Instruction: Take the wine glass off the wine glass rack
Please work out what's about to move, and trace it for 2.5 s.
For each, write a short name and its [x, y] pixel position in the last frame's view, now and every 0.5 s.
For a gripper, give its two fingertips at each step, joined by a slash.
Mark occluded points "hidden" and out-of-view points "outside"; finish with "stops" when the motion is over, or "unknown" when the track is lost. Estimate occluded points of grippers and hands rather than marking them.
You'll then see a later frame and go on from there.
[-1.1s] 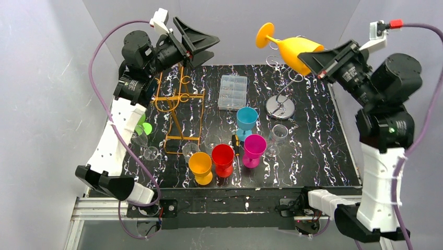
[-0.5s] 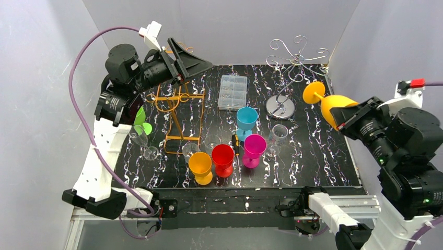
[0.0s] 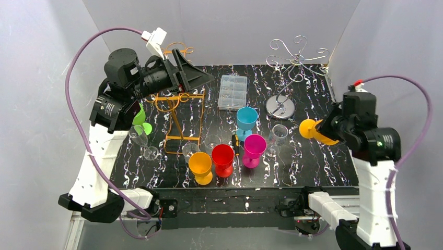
yellow-orange wine glass: [321, 132] [311, 144] [308, 148] [304, 148] [302, 145] [302, 145]
robot's left gripper: [202, 78]/[214, 77] [204, 85]/[217, 87] [205, 86]/[219, 87] [206, 86]/[221, 88] [208, 91]/[223, 93] [201, 92]/[219, 93]
robot's right gripper: [318, 126]/[318, 126] [306, 137]/[306, 137] [302, 142]/[302, 142] [298, 140]/[305, 143] [294, 124]/[314, 133] [295, 89]/[315, 98]

